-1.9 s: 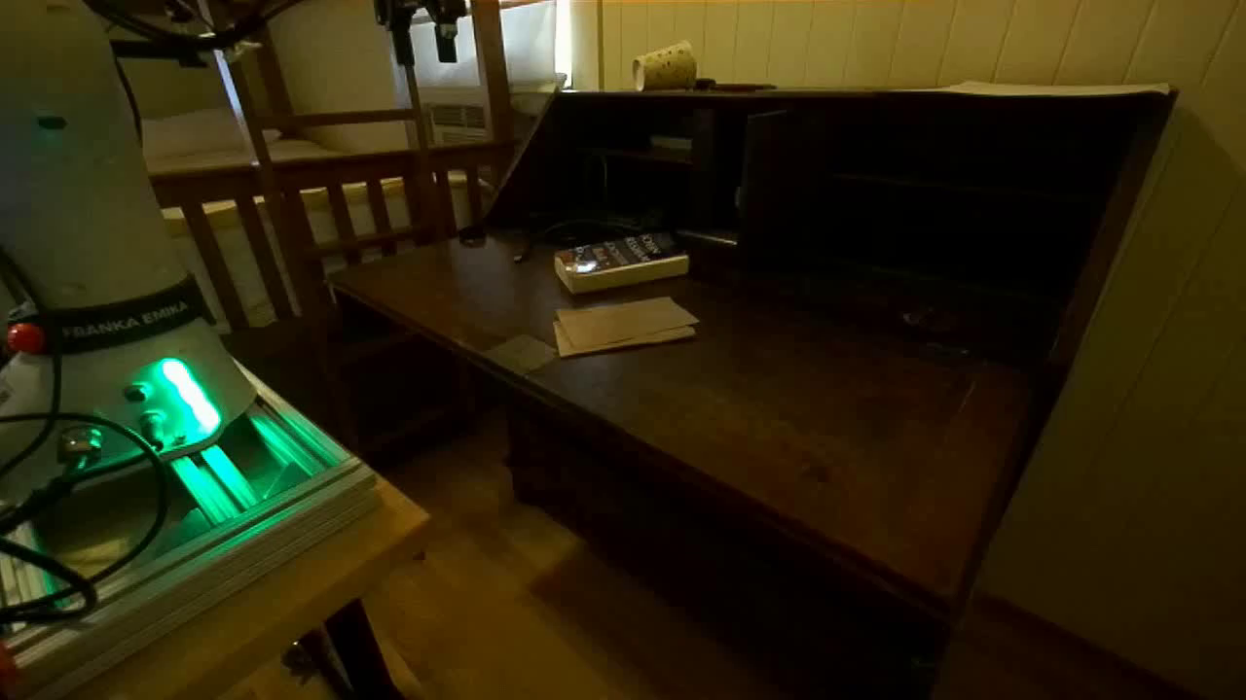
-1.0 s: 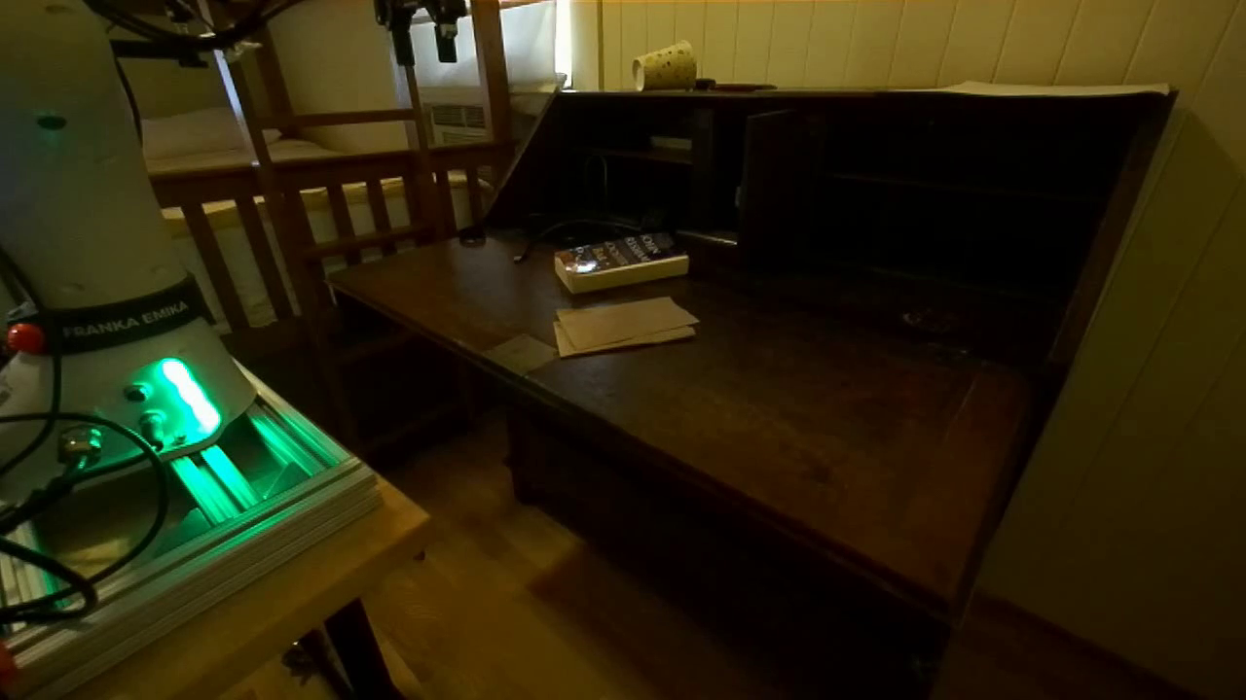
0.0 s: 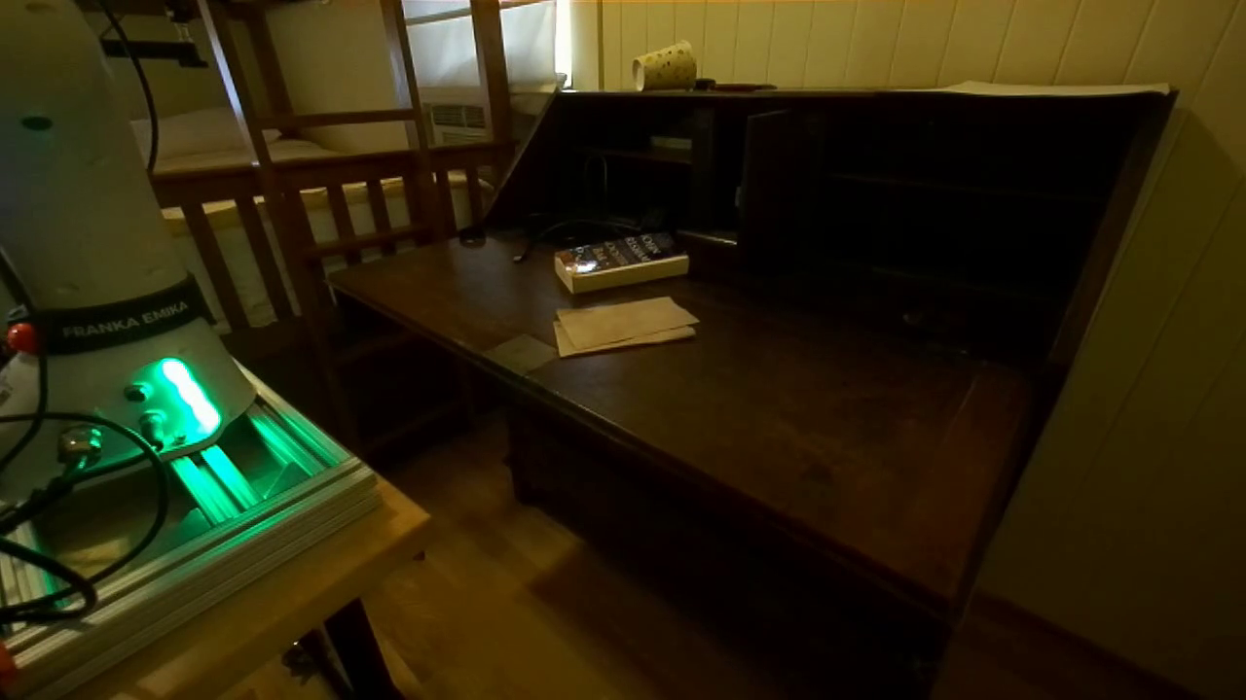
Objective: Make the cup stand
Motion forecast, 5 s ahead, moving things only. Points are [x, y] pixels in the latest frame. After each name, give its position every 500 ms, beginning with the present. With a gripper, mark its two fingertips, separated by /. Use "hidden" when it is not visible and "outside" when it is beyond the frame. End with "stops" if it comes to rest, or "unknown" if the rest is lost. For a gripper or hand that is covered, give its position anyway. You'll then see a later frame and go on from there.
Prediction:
gripper: outside outside outside outside outside outside [662, 6]/[636, 2] [671, 31]/[645, 25] [670, 35]/[645, 29] [676, 51]/[653, 49] [674, 51]/[649, 50]

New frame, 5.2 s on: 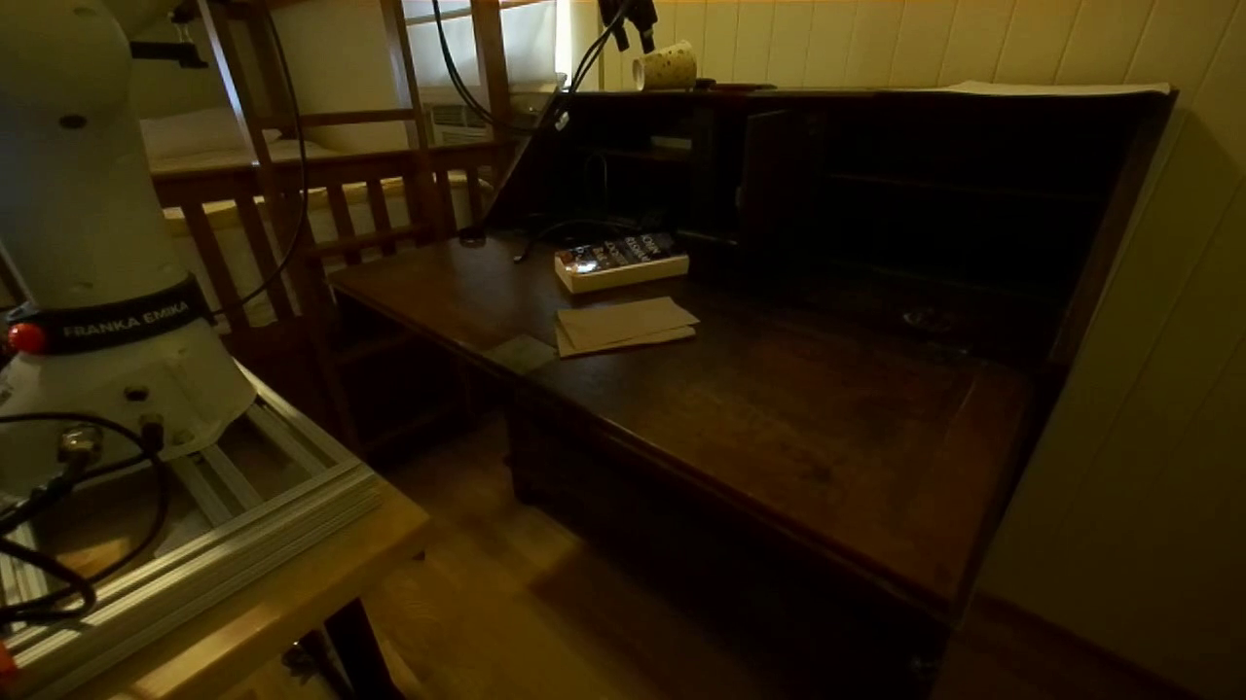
polka-dot paper cup: [664, 68] [665, 68] [666, 68] [667, 67] [668, 65] [669, 63] [672, 46] [676, 23] [666, 5] [655, 0] [639, 0]
black pen: [679, 82] [679, 82] [679, 82] [680, 81] [682, 81] [683, 80] [686, 60] [691, 31] hidden hidden hidden
gripper: [674, 54]/[651, 52] [678, 71]/[661, 65] [672, 72]/[656, 69] [680, 76]/[664, 75] [680, 79]/[664, 79] [677, 82]/[667, 81] [682, 57]/[670, 59] [692, 42]/[682, 43] [682, 15]/[675, 11] [671, 8]/[666, 2] [669, 11]/[665, 7]

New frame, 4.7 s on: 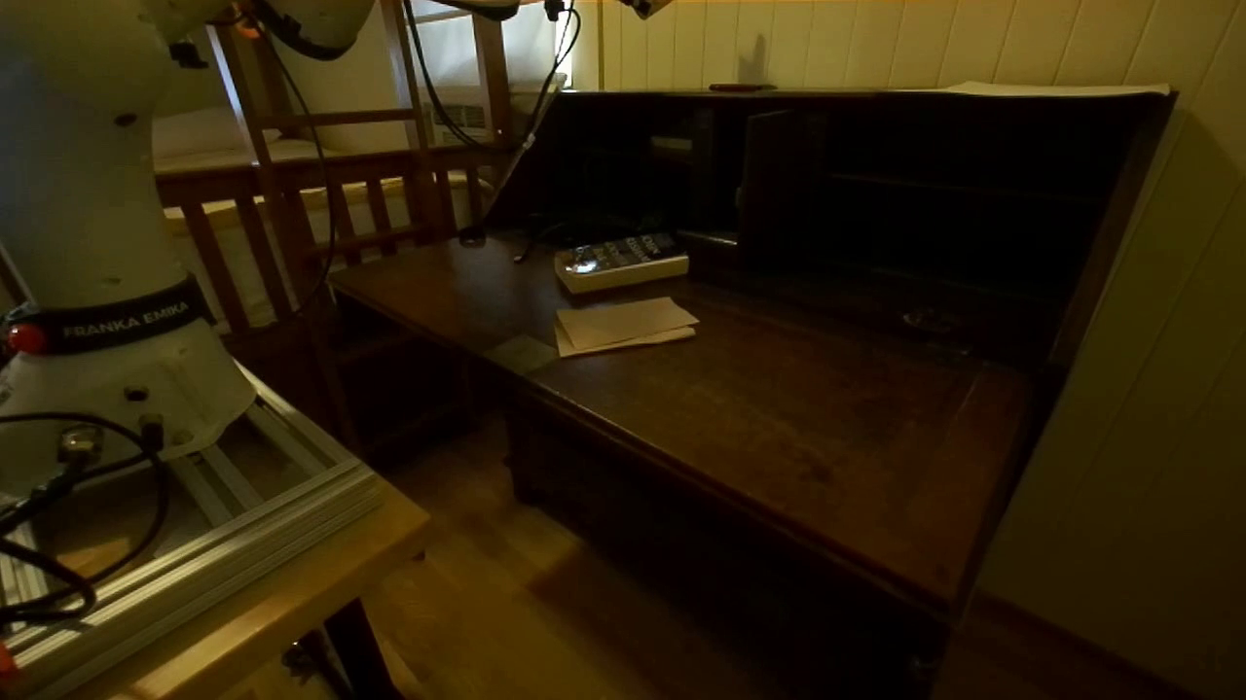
polka-dot paper cup: [652, 0] [628, 0] [608, 1] [611, 4] [612, 8] [602, 8] [592, 8] [580, 5] [570, 2] stops
gripper: [673, 8]/[667, 3] [652, 9]/[652, 9] [624, 1]/[631, 8] [631, 11]/[636, 20] [629, 13]/[633, 22] [606, 1]/[614, 12] [612, 10]/[618, 22] [612, 13]/[618, 25] outside/[600, 6] [600, 0]/[602, 14] [594, 6]/[595, 20]

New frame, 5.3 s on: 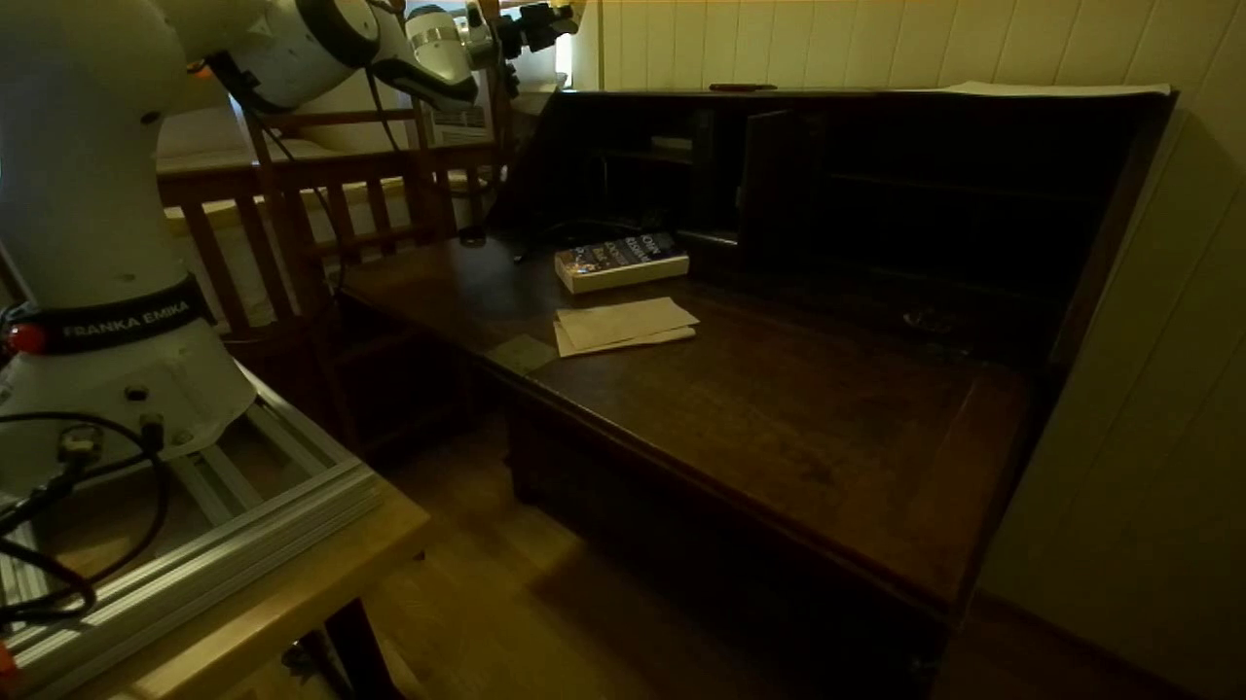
polka-dot paper cup: [567, 6] [546, 6] [546, 11] [548, 17] [549, 23] [555, 33] [564, 35] [571, 35] [580, 39] [566, 32] [563, 29]
gripper: [594, 9]/[594, 23] [575, 9]/[575, 20] [573, 20]/[571, 24] [574, 29]/[571, 32] [573, 45]/[571, 45] [578, 53]/[580, 52] [585, 55]/[590, 57] [594, 57]/[598, 56] [603, 60]/[604, 58] [585, 53]/[593, 52] [580, 49]/[591, 50]

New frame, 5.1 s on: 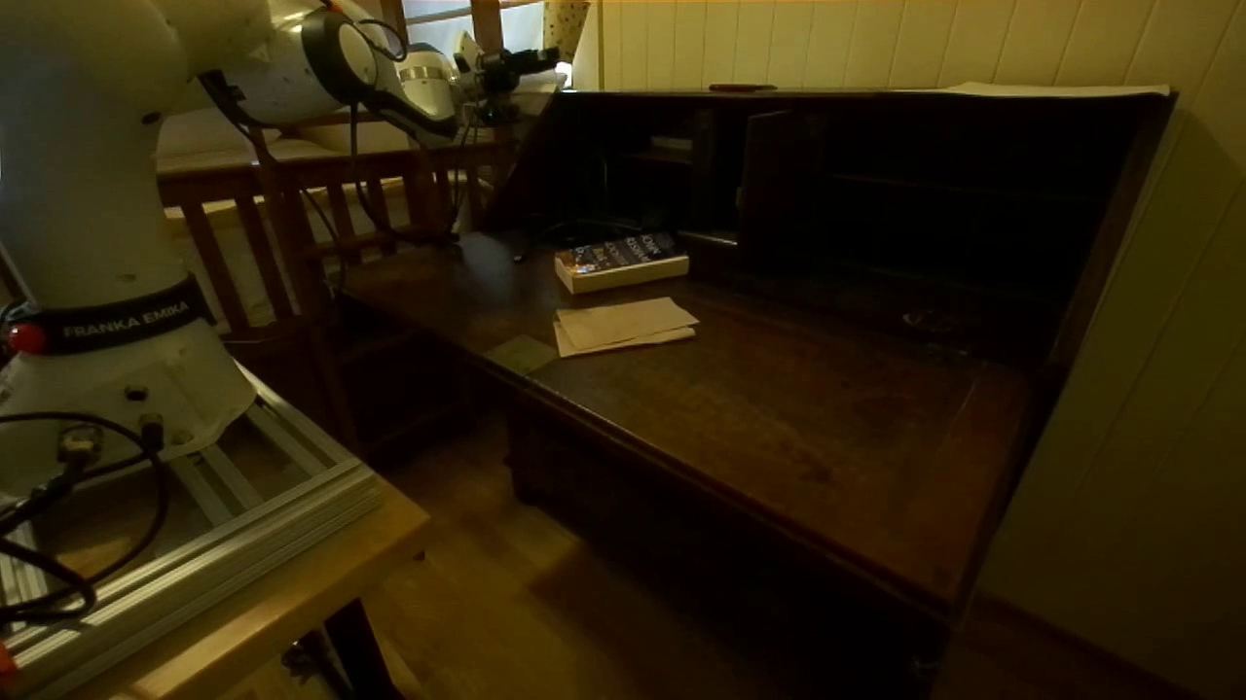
polka-dot paper cup: [563, 29] [560, 31] [562, 32] [567, 35] [572, 37] [582, 40] [586, 41] [578, 37] stops
gripper: [580, 49]/[591, 50] [581, 51]/[589, 52] [559, 52]/[563, 54] [559, 57]/[563, 59] [591, 57]/[593, 59] [605, 59]/[607, 60] [608, 62]/[608, 62] [601, 60]/[603, 59] [586, 54]/[594, 53] [591, 55]/[598, 53] [596, 61]/[601, 58]

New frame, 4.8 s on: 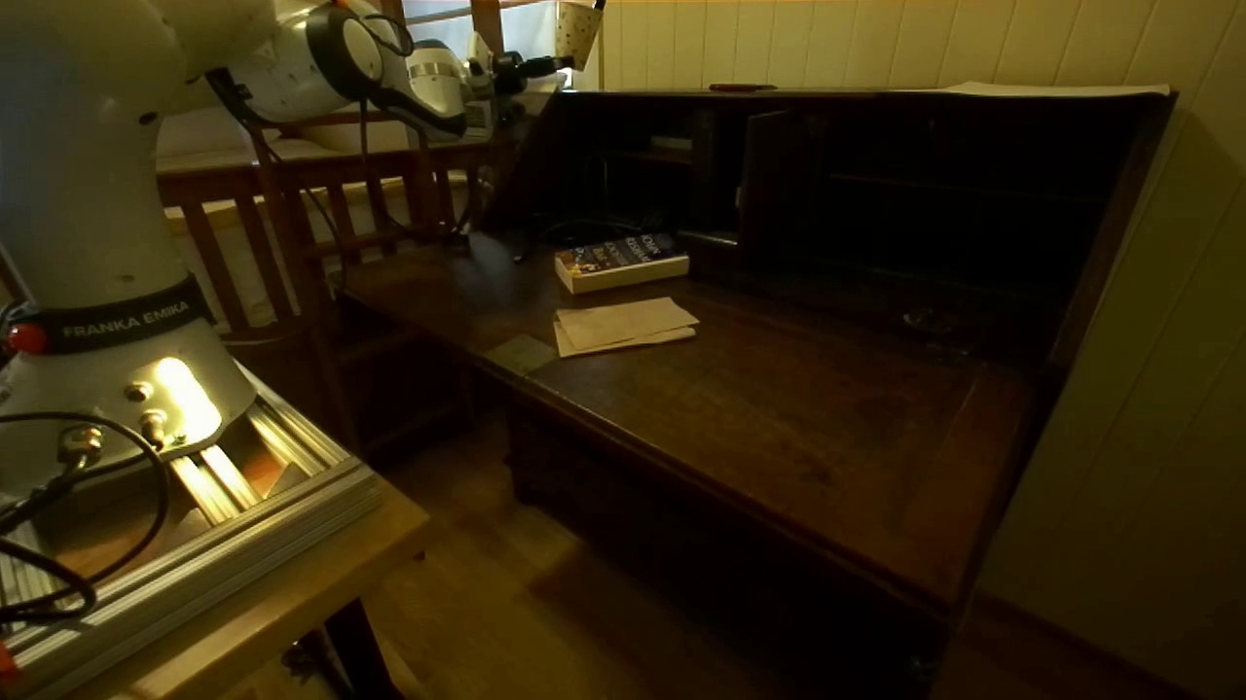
black pen: [582, 31] [582, 39] [588, 47] [589, 51] [590, 54] [590, 54] [592, 54] [592, 54] [586, 54] [574, 53] [570, 52]
gripper: [595, 58]/[601, 56] [595, 65]/[597, 63] [599, 71]/[599, 69] [603, 74]/[602, 72] [601, 77]/[601, 76] stops

